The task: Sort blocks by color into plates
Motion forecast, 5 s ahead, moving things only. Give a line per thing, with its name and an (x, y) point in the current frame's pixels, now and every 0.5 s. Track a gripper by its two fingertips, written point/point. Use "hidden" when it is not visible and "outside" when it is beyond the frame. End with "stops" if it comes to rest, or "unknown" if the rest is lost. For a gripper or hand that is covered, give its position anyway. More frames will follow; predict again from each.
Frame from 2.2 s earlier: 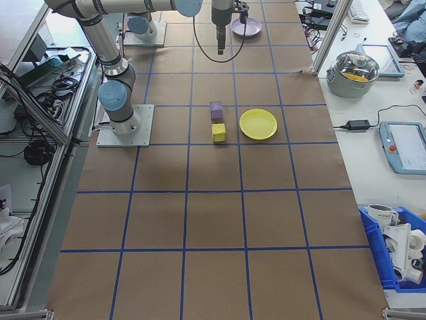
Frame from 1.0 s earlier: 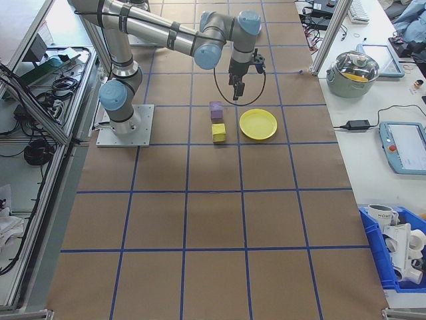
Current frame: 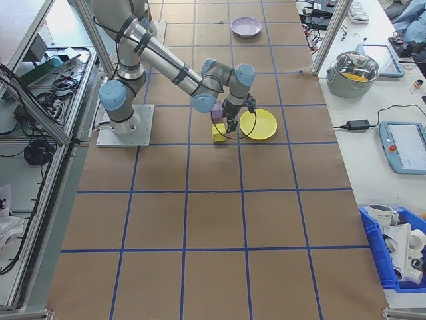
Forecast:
yellow block: (218, 133) (218, 132) (223, 130) (242, 123) (252, 122) (258, 121) stops
purple block: (216, 110) (216, 110) (216, 110) (216, 110) (216, 110) (216, 110) (216, 110) (216, 110) (216, 110) (218, 103) (221, 93)
robot's right gripper: (224, 118)/(227, 132) (216, 129)/(218, 136) (218, 132)/(218, 132) (244, 122)/(244, 122) (259, 111)/(261, 120) (258, 111)/(260, 125) (247, 94)/(249, 107) (223, 93)/(225, 106) (216, 98)/(219, 111) (213, 108)/(214, 110) (218, 106)/(218, 106)

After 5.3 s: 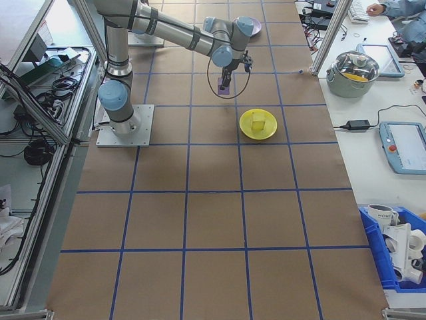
purple block: (224, 86) (220, 76) (216, 67) (213, 58) (213, 58) (213, 58) (213, 58) (213, 58) (213, 58) (213, 58) (215, 54)
robot's left gripper: outside outside outside outside outside/(242, 1) (237, 6)/(236, 15) (226, 28)/(224, 36) (221, 39)/(217, 47) (219, 48)/(215, 56) (219, 52)/(214, 60) (216, 57)/(214, 60)
robot's right gripper: (222, 86)/(222, 86) (217, 62)/(217, 62) (214, 52)/(213, 56) (214, 50)/(211, 60) (223, 45)/(222, 57) (238, 48)/(240, 61) (239, 44)/(241, 58) stops

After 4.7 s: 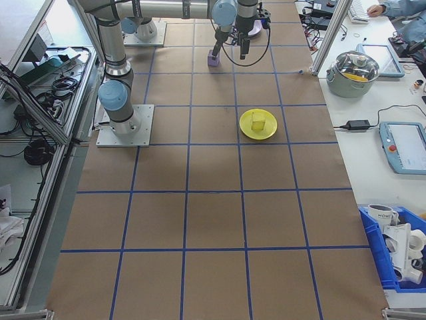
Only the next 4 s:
purple block: (213, 58) (218, 50) (222, 42) (226, 34) hidden hidden hidden hidden hidden
robot's left gripper: (218, 52)/(214, 61) (215, 59)/(215, 59) (214, 55)/(214, 55) (232, 30)/(232, 30) (247, 11)/(247, 11) (253, 11)/(251, 19) (254, 10)/(252, 19) outside/(248, 9) outside

